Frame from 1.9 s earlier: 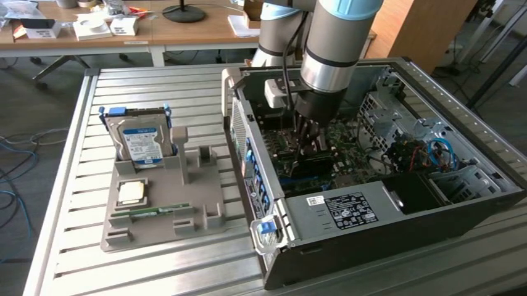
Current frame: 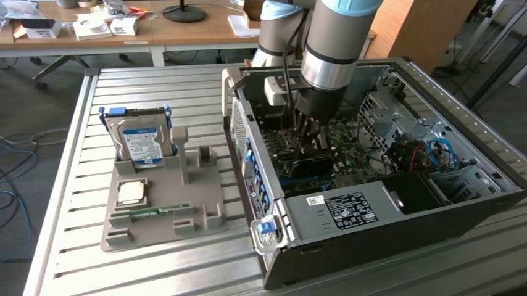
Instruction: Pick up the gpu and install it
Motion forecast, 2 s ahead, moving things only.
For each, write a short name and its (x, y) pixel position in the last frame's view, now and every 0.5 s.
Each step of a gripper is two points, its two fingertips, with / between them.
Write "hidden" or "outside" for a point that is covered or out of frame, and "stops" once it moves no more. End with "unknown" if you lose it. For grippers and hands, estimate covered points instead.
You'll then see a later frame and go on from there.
gripper: (300, 156)/(300, 157) (301, 153)/(301, 153) (303, 148)/(303, 148) (304, 143)/(304, 143) (305, 140)/(305, 140)

